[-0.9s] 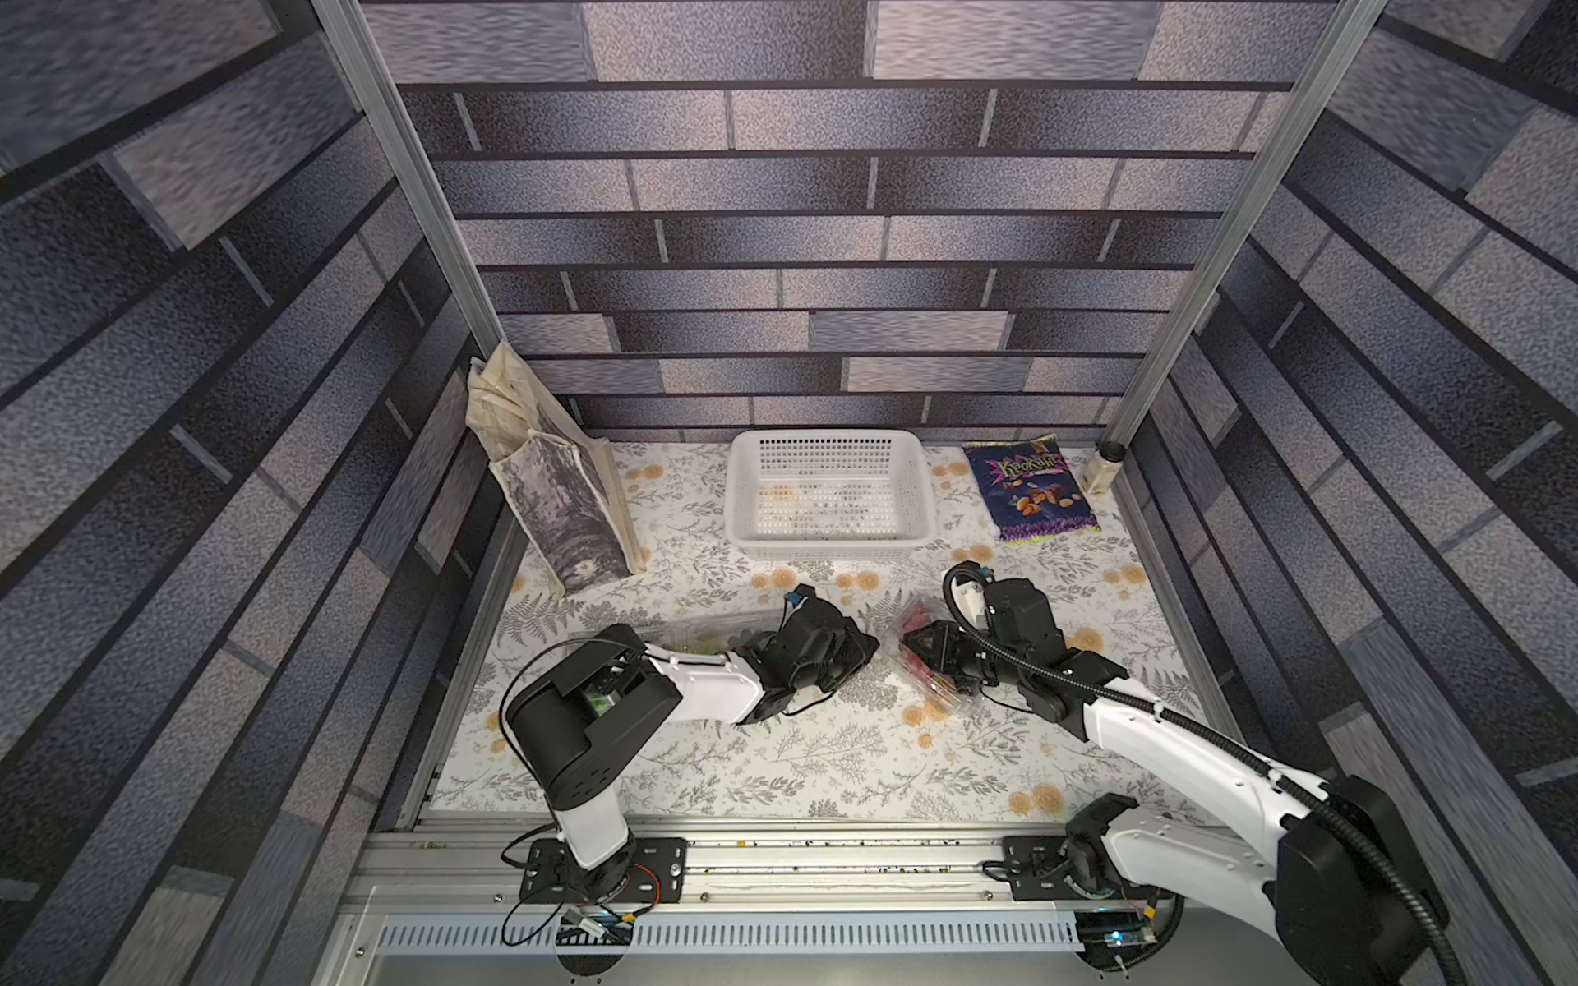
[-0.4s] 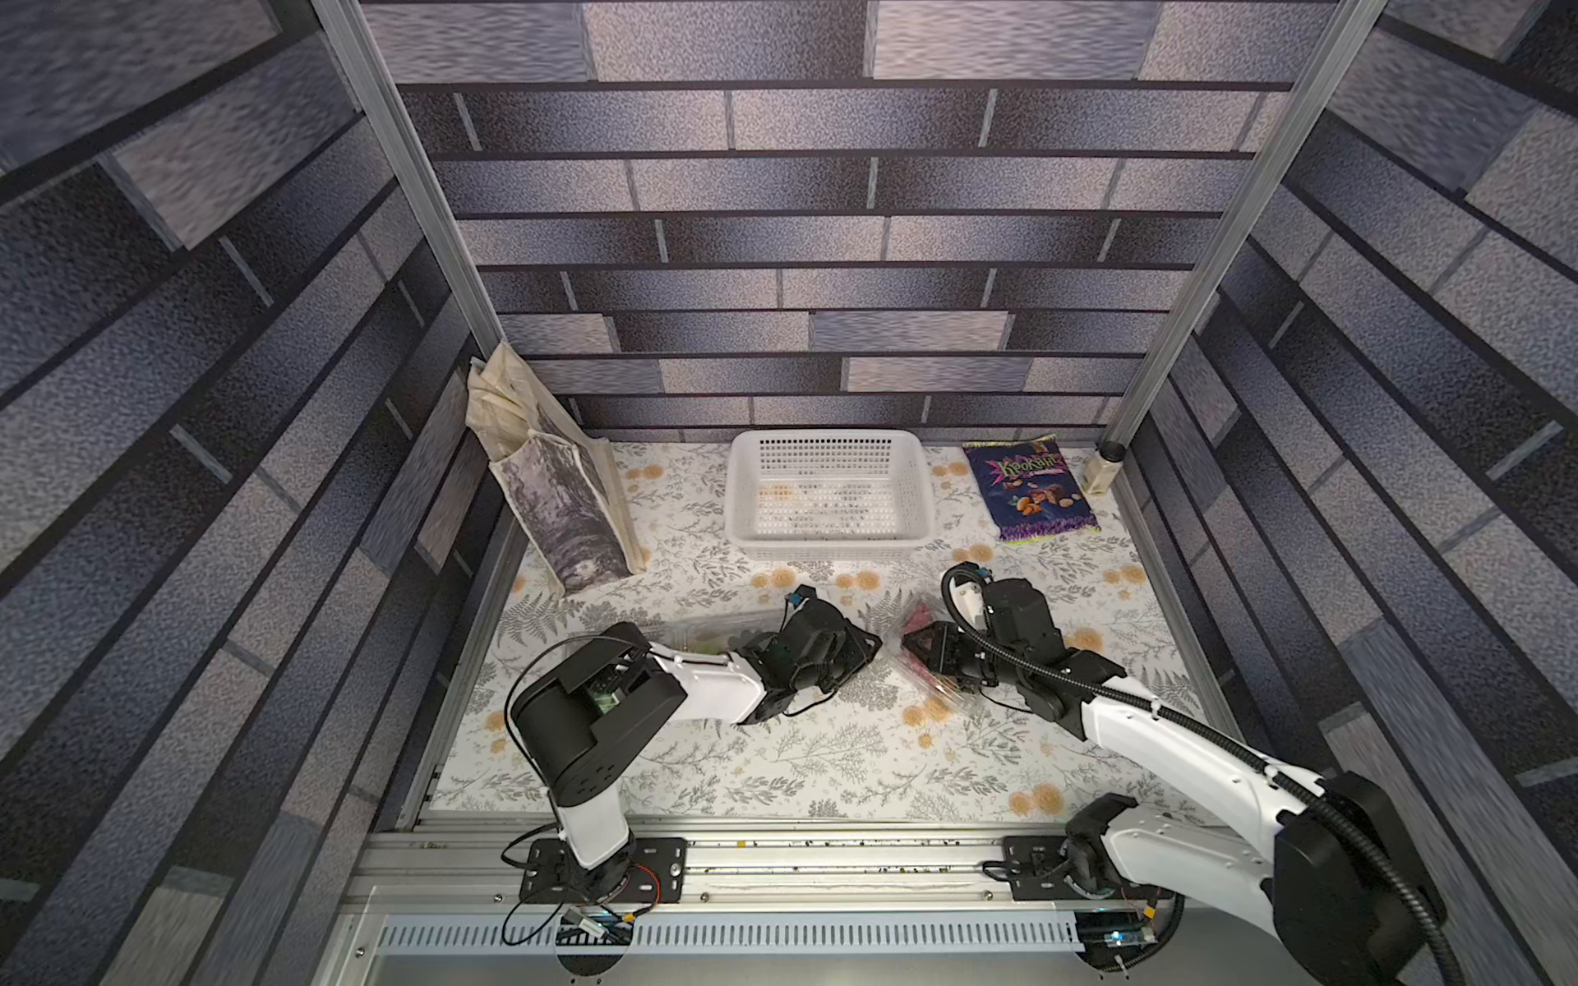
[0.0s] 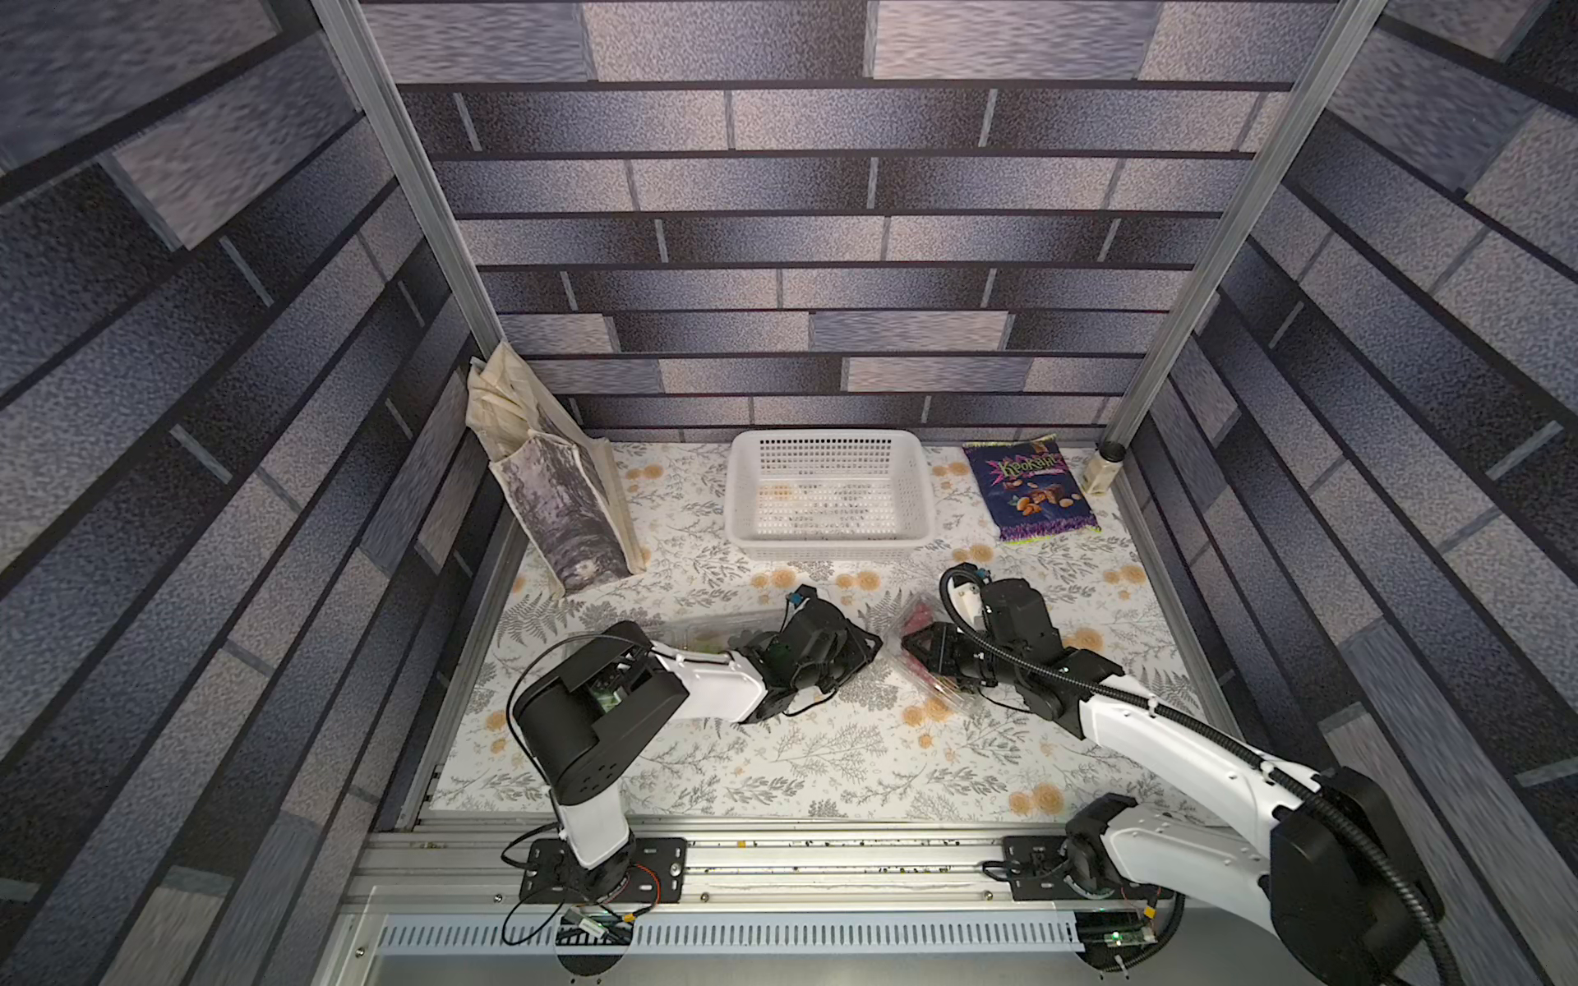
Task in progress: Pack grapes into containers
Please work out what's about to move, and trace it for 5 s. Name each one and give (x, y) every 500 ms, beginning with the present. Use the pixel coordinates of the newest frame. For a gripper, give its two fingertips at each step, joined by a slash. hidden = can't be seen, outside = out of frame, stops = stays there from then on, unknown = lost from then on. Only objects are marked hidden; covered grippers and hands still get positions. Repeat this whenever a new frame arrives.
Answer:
clear container of bright green and dark grapes: (621, 673) (621, 673) (621, 673) (621, 673) (621, 673) (621, 673) (621, 673) (629, 672) (650, 666) (689, 651) (727, 638)
clear container of yellow-green and dark grapes: (737, 658) (737, 658) (737, 658) (737, 658) (737, 658) (737, 658) (737, 658) (745, 658) (766, 655) (803, 648) (838, 643)
robot's left gripper: (871, 651)/(880, 643) (879, 642)/(880, 642) (860, 640)/(883, 625) (759, 612)/(795, 590) (573, 715)/(621, 665) (542, 761)/(572, 692) (532, 729)/(547, 663) (545, 702)/(567, 642) (584, 686)/(612, 632) (623, 669)/(656, 621) (674, 637)/(711, 595)
robot's right gripper: (903, 642)/(910, 643) (903, 642)/(910, 643) (902, 633)/(910, 634) (906, 624)/(921, 624) (885, 623)/(903, 624) (873, 606)/(886, 608) (872, 594)/(884, 597) stops

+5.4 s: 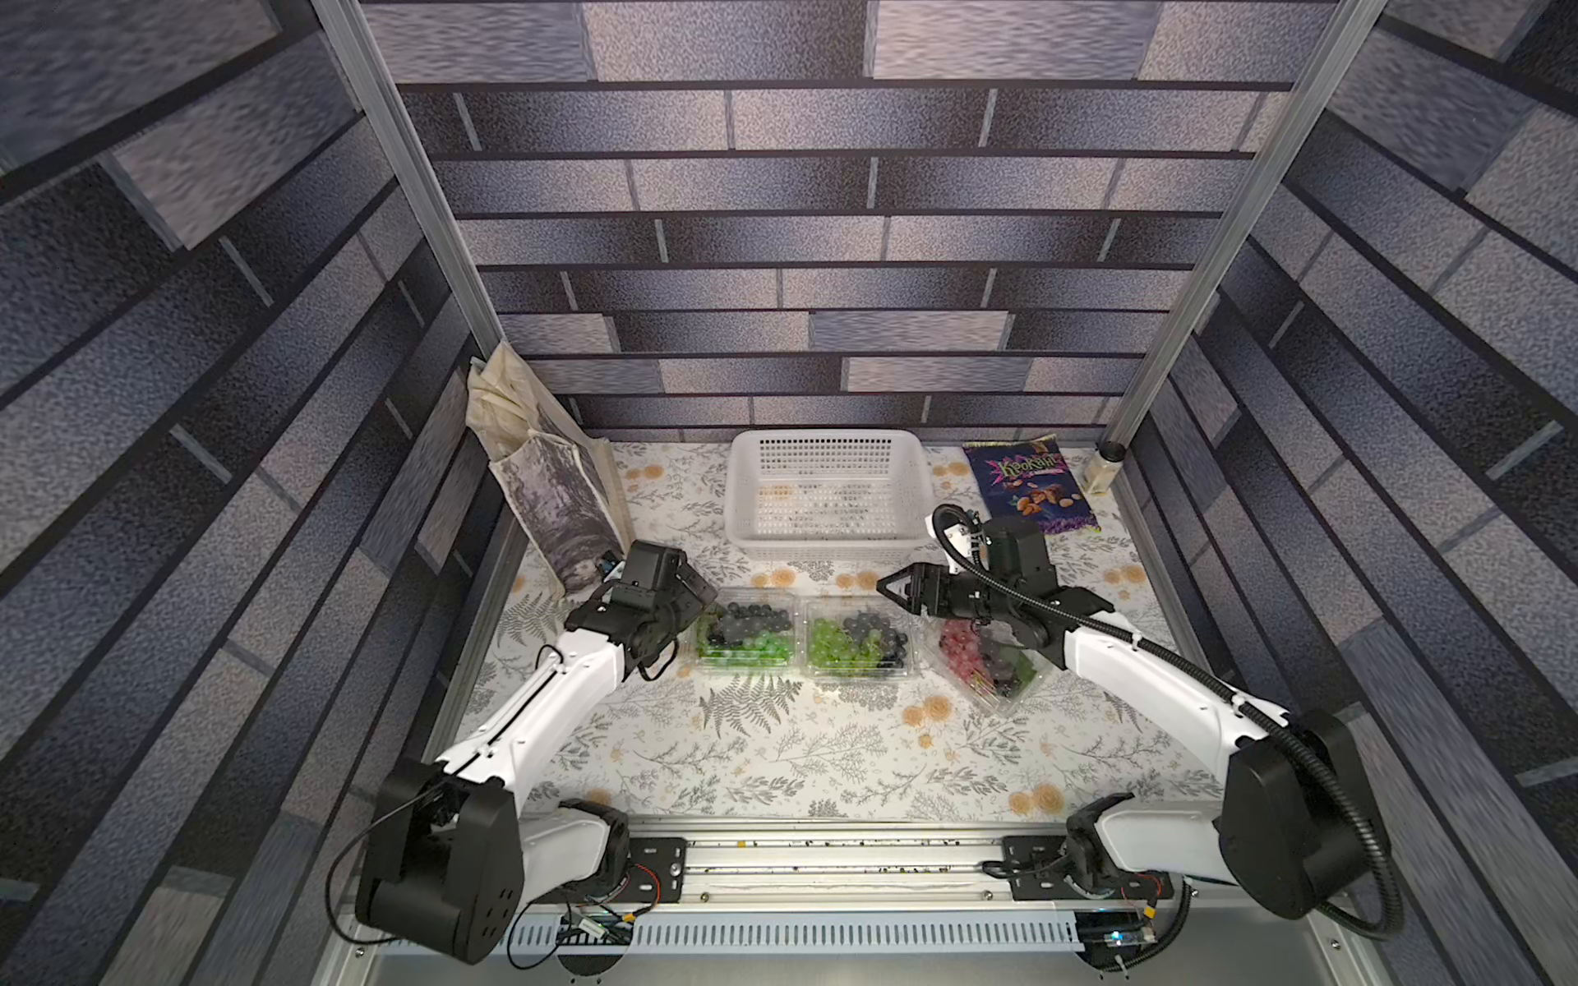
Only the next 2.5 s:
robot's left gripper: (657, 634)/(700, 588) (608, 598)/(667, 569) (581, 593)/(642, 574) (583, 581)/(642, 567) (594, 578)/(651, 568) (596, 575)/(653, 565)
robot's right gripper: (882, 584)/(908, 589) (950, 559)/(1005, 563) (989, 562)/(1050, 567) (999, 575)/(1058, 581) stops

